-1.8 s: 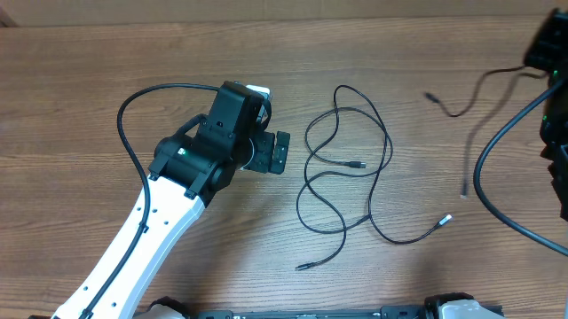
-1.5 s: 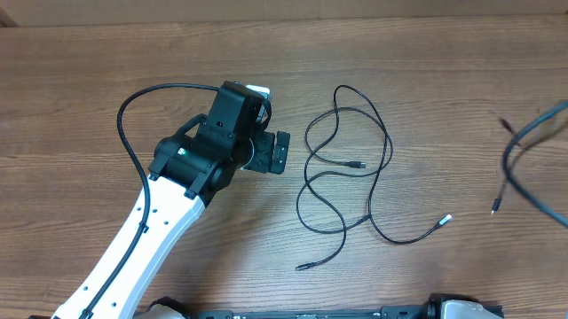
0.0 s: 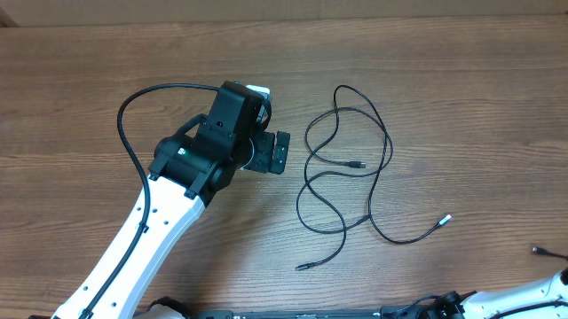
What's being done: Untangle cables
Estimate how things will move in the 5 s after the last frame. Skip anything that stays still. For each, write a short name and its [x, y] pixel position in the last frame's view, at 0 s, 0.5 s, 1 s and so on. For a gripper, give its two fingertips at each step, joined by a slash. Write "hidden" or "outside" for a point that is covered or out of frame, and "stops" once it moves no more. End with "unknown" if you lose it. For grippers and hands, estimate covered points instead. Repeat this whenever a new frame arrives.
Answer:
black cable with silver plug: [359, 182] [359, 182] [359, 182] [359, 182] [359, 182] [359, 182] [359, 182] [358, 181] [355, 180] [354, 156] [363, 55]
black cable with black USB plug: [341, 167] [341, 167] [341, 167] [341, 167] [341, 167] [341, 167] [341, 167] [341, 167] [341, 167] [343, 160] [348, 130]
robot's right gripper: outside outside outside [523, 96]/[547, 128] [423, 84]/[458, 95] [369, 91]/[404, 84] [357, 118]/[386, 109] [354, 117]/[376, 109] [361, 109]/[361, 109] [362, 81]/[362, 81] outside

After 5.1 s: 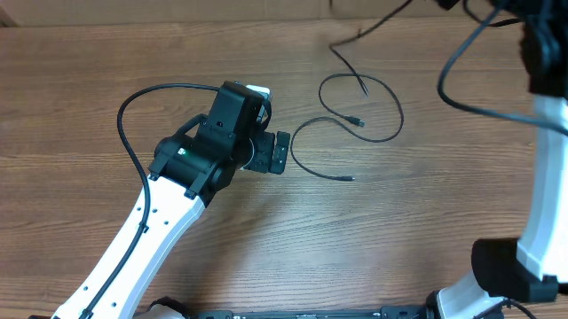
black cable with silver plug: [364, 39] [396, 71] [435, 58] [494, 101] [528, 132] [529, 134] [529, 134] [529, 134] [530, 133] [532, 130] [534, 122]
robot's right gripper: outside outside outside outside outside outside outside [541, 134]/[541, 134] [532, 133]/[532, 133] outside outside

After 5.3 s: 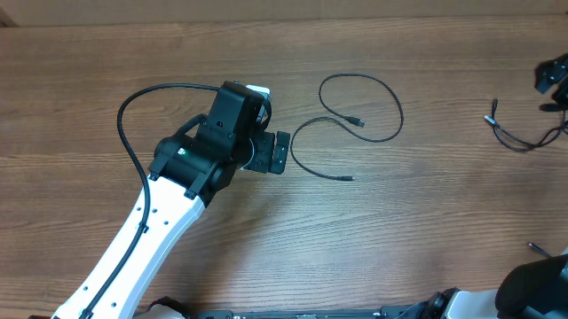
robot's right gripper: [538, 67]/outside [463, 72]/[496, 86] [396, 86]/[432, 88] [350, 112]/[385, 106] [319, 131]/[352, 125] [309, 146]/[343, 137] [319, 150]/[353, 137] [331, 148]/[362, 128] [333, 132]/[361, 106] [327, 132]/[350, 106] [340, 129]/[361, 109]

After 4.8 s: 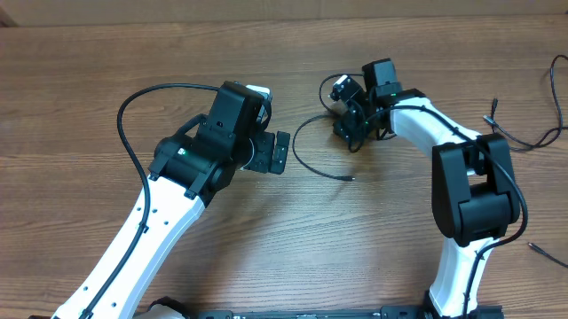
black cable with black USB plug: [347, 125] [347, 125] [348, 124] [376, 114] [406, 103] [444, 87] [480, 70] [485, 73] [486, 75] [485, 70] [485, 67]
robot's right gripper: [338, 130]/[360, 109] [341, 126]/[350, 117] [344, 123]/[344, 123] [381, 92]/[381, 92] [500, 50]/[500, 50] outside outside outside outside [436, 43]/[439, 42] [413, 73]/[450, 67]

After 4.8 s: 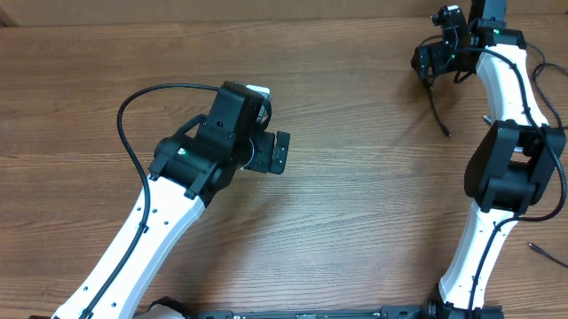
robot's left gripper: [235, 135]/[283, 145] [235, 135]/[283, 145] [235, 135]/[283, 145] [235, 135]/[283, 145] [235, 135]/[283, 145] [235, 135]/[283, 145] [224, 159]/[271, 170] [213, 174]/[258, 180] [201, 178]/[243, 184] [182, 172]/[226, 181] [161, 182]/[205, 181]
robot's right gripper: [414, 63]/[451, 55] [418, 63]/[456, 58] [411, 61]/[454, 61] [395, 80]/[433, 84] stops

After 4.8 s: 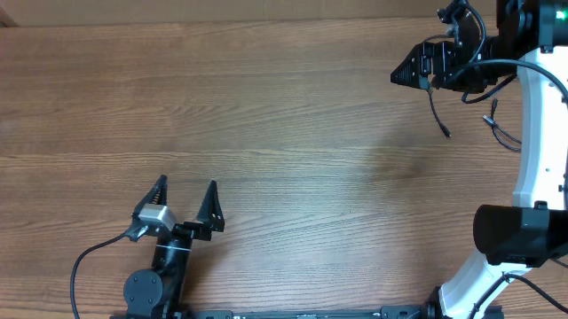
robot's left gripper: [166, 176]/[212, 180] [156, 188]/[200, 183] stops
robot's right gripper: [395, 79]/[432, 82] [395, 78]/[432, 82] [395, 79]/[432, 82] [395, 78]/[432, 82] [395, 78]/[432, 82] [395, 79]/[433, 83] [403, 69]/[444, 68] [416, 51]/[462, 42] [406, 85]/[451, 73] [394, 112]/[436, 95] [386, 149]/[428, 125]

